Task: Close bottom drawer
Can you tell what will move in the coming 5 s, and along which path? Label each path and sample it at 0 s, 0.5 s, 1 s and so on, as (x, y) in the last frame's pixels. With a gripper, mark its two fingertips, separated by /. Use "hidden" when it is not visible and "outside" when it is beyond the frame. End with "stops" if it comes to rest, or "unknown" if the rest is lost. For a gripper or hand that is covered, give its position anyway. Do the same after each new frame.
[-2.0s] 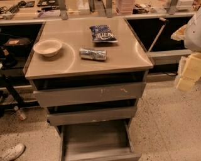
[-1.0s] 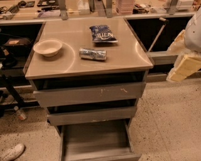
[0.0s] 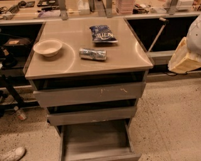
robot gripper with yellow padded fingers: (169, 65)/(170, 69) (165, 94)/(166, 97) (162, 122)/(163, 125) (160, 140)/(161, 143) (160, 140)/(161, 143) (151, 156)/(153, 156) outside outside outside outside outside

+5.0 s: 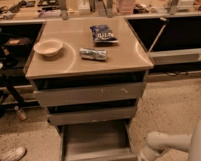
gray wooden drawer: (97, 143) (97, 143) (97, 143) (97, 143) (97, 143) (97, 143) (97, 142) (97, 142) (97, 142) (96, 139) (95, 138)
robot gripper with yellow padded fingers: outside (130, 160)/(131, 160) (127, 160)/(128, 160) (129, 160)/(130, 160) (128, 160)/(130, 160) (127, 160)/(128, 160) (126, 160)/(127, 160) (126, 160)/(126, 160) (126, 159)/(126, 160) (126, 154)/(125, 160) (126, 154)/(124, 160)

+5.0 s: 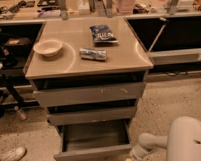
gray wooden drawer: (95, 138) (95, 138) (95, 138) (95, 138) (95, 138) (95, 138) (95, 137) (95, 135) (95, 134) stops
robot gripper with yellow padded fingers: (126, 154)/(124, 160) (125, 160)/(126, 160) (124, 159)/(125, 160) (122, 157)/(123, 159) (120, 155)/(121, 157) (119, 154)/(120, 156) (118, 153)/(119, 155) (119, 148)/(118, 158) (120, 143)/(117, 160) (120, 143)/(116, 160) (119, 149)/(117, 158)

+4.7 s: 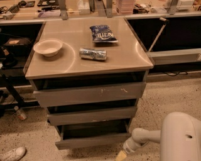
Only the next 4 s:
gray wooden drawer: (94, 132) (94, 132) (94, 132) (94, 132) (94, 132) (94, 131) (94, 131) (94, 130) (93, 127)
robot gripper with yellow padded fingers: (119, 145)/(116, 160) (118, 152)/(118, 157) (116, 150)/(117, 152) (113, 145)/(114, 146) (111, 140)/(112, 142) (111, 140)/(111, 142) (110, 139)/(111, 141) (111, 137)/(110, 143) (112, 131)/(107, 150)

